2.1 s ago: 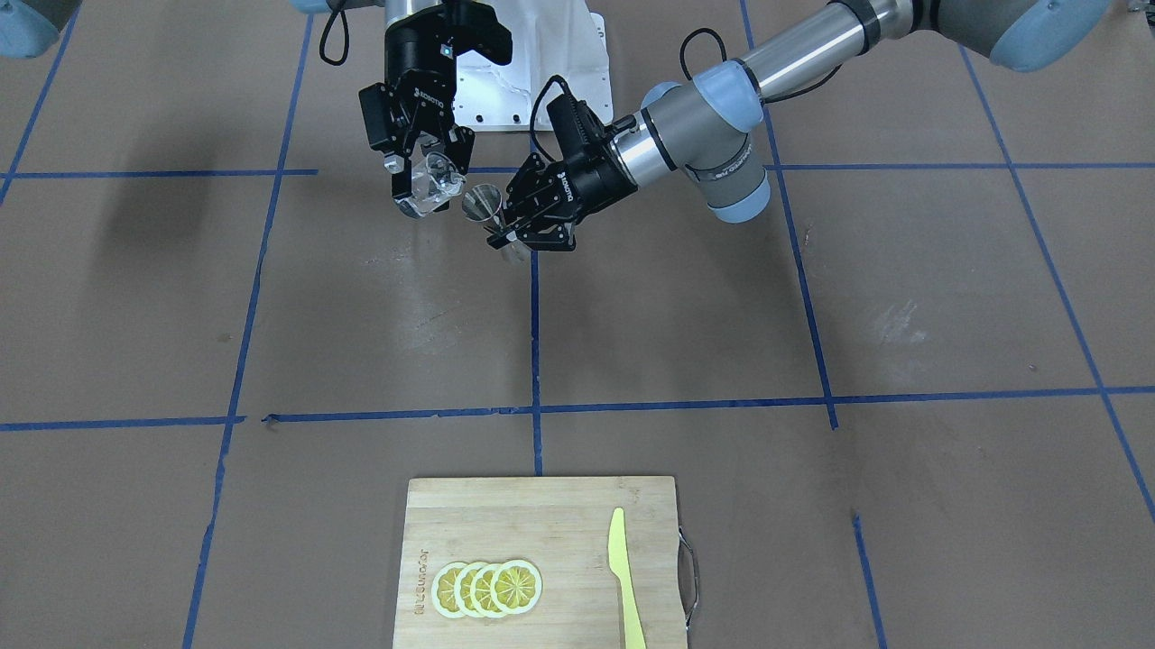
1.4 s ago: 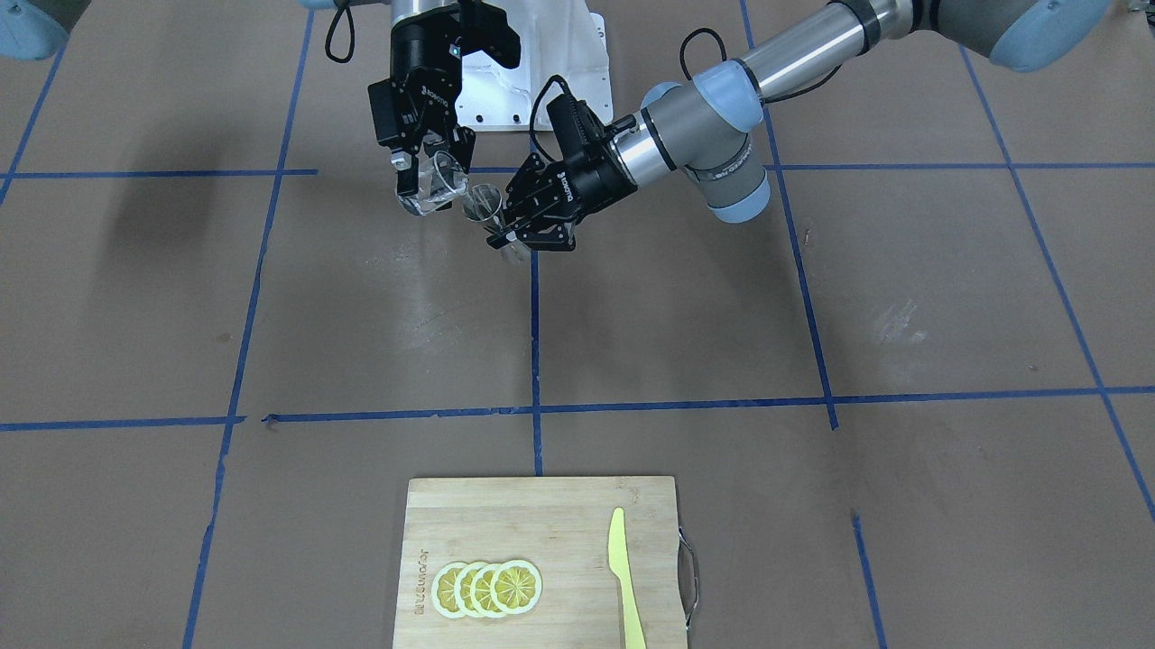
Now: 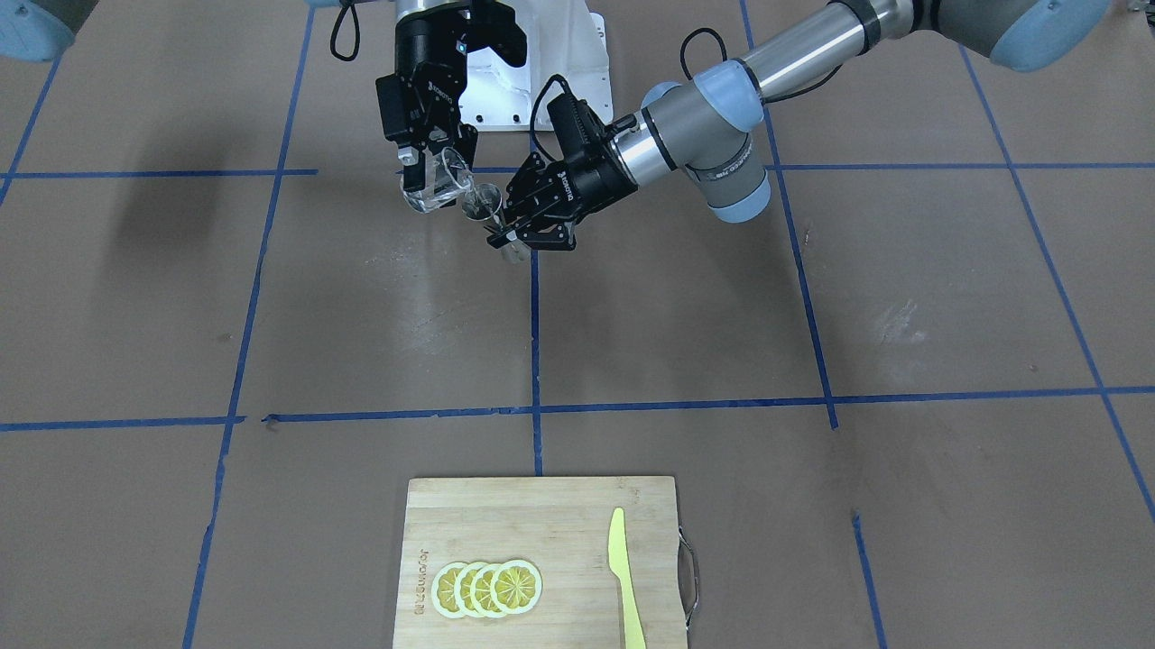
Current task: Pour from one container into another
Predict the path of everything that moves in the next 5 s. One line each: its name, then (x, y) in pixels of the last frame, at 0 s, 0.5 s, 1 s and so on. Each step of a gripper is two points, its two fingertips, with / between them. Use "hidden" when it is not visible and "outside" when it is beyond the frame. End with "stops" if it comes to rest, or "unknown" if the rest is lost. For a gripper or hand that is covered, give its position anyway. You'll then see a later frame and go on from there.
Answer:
clear glass measuring cup: (437, 182) (438, 185) (439, 186) (439, 187) (439, 187) (446, 172) (453, 157) (460, 143) (443, 143) (429, 145) (429, 146)
steel double-cone jigger: (500, 224) (500, 224) (500, 224) (500, 224) (500, 224) (500, 224) (500, 224) (500, 224) (503, 223) (533, 223) (629, 226)
robot's left gripper: (490, 243)/(487, 231) (490, 243)/(487, 230) (490, 243)/(487, 230) (490, 243)/(487, 230) (490, 242)/(486, 229) (490, 241)/(487, 229) (491, 242)/(488, 229) (492, 243)/(489, 230) (493, 242)/(489, 230) (508, 250)/(503, 237) (580, 265)/(573, 251)
robot's right gripper: (445, 216)/(418, 203) (446, 219)/(421, 206) (445, 221)/(422, 207) (442, 222)/(421, 207) (442, 222)/(421, 206) (453, 214)/(429, 199) (469, 198)/(434, 188) (480, 176)/(437, 176) (465, 173)/(419, 178) (457, 178)/(411, 183) (456, 180)/(410, 184)

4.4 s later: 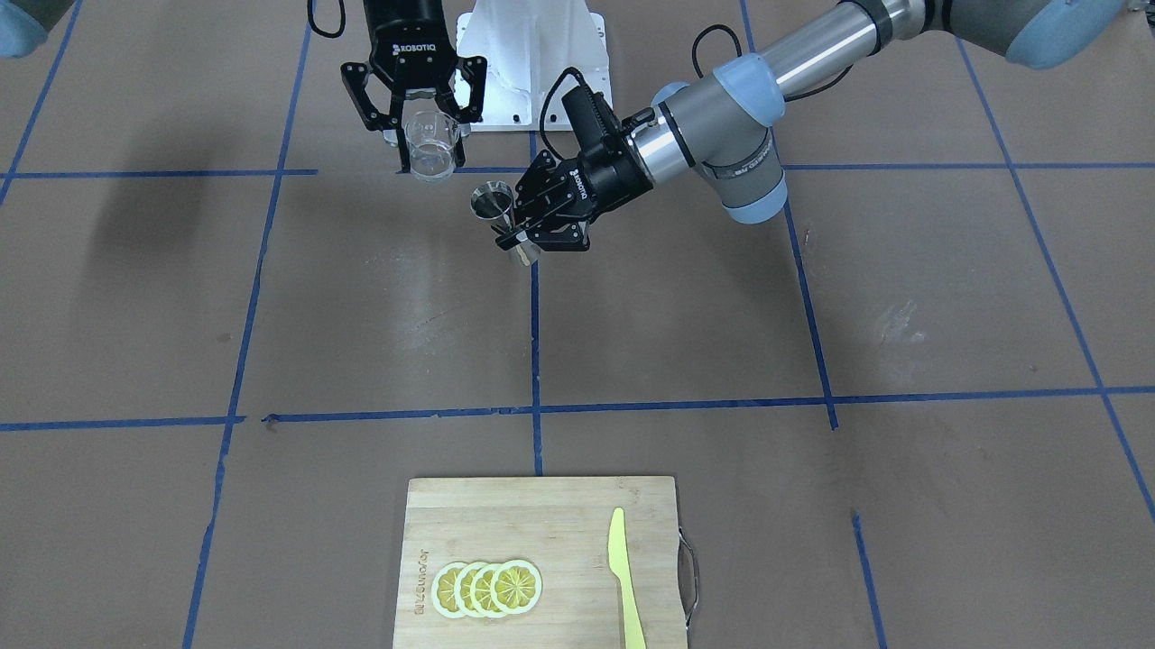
steel double-cone jigger: (505, 222) (602, 225) (698, 228) (794, 231) (929, 237) (997, 236) (994, 228) (991, 220) (982, 223) (974, 227) (965, 235)
robot's left gripper: (498, 244)/(494, 231) (554, 262)/(548, 248) (664, 276)/(654, 263) (774, 265)/(761, 252) (927, 272)/(909, 262) (992, 260)/(973, 255) (1008, 245)/(990, 244) (1003, 243)/(984, 244) (985, 247)/(968, 247) (979, 253)/(962, 252) (971, 266)/(955, 265)

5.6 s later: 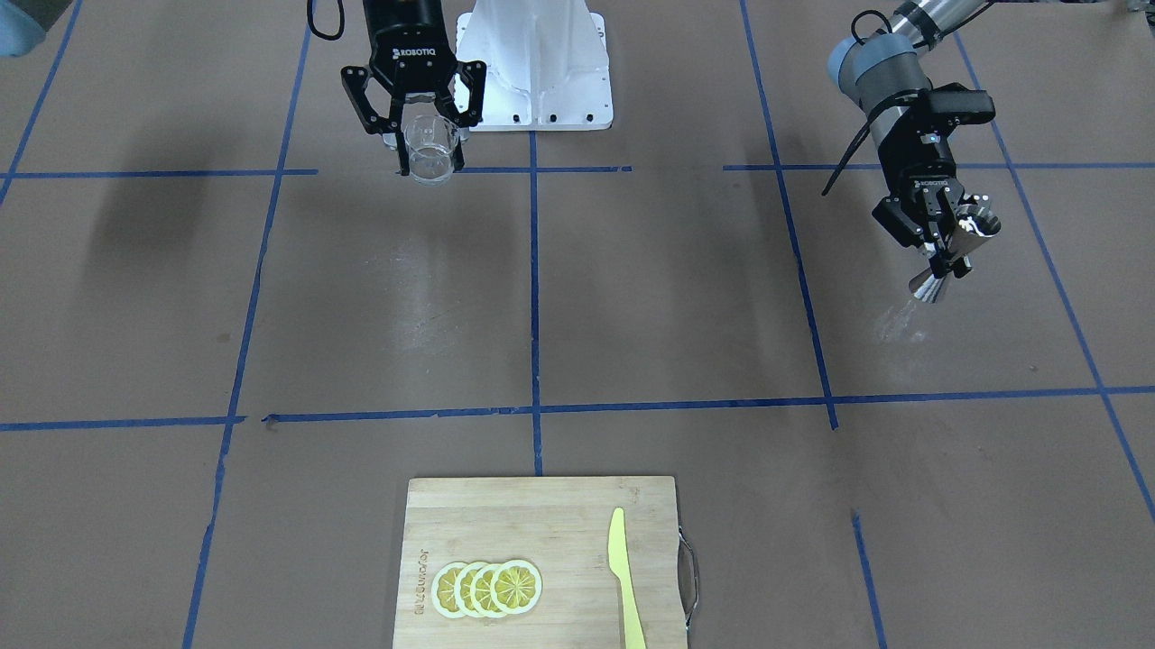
steel double-cone jigger: (953, 251) (934, 255) (916, 259) (899, 262) (885, 262) (871, 263) (857, 266) stops
robot's left gripper: (963, 275)/(946, 276) (940, 280)/(923, 281) (921, 284)/(904, 284) (903, 289)/(887, 289) (897, 289)/(881, 290) (876, 286)/(860, 286) (858, 288)/(843, 287) (846, 292)/(832, 290) (852, 292)/(837, 291) (850, 291)/(836, 289) (841, 286)/(828, 284)

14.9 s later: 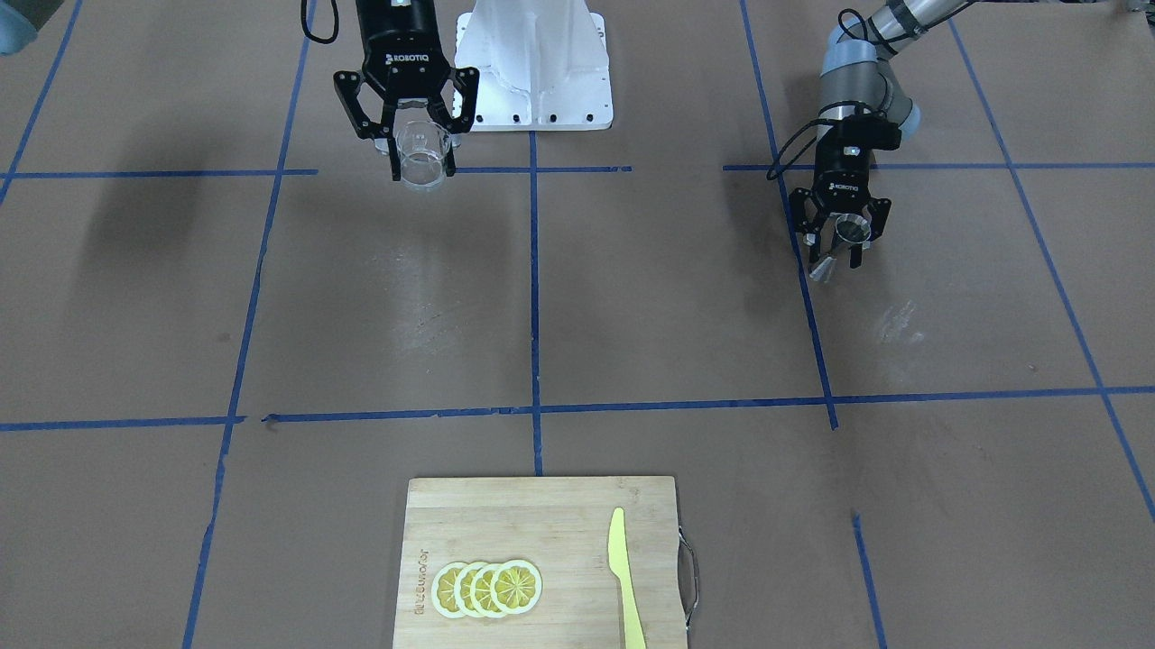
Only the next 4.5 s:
robot's left gripper: (851, 269)/(818, 265) (866, 262)/(807, 255) (876, 255)/(816, 247) (890, 244)/(830, 235) (907, 231)/(844, 221) (898, 216)/(831, 201) (937, 217)/(865, 194) (1034, 242)/(954, 222) (1128, 290)/(1039, 271) outside/(1153, 336)

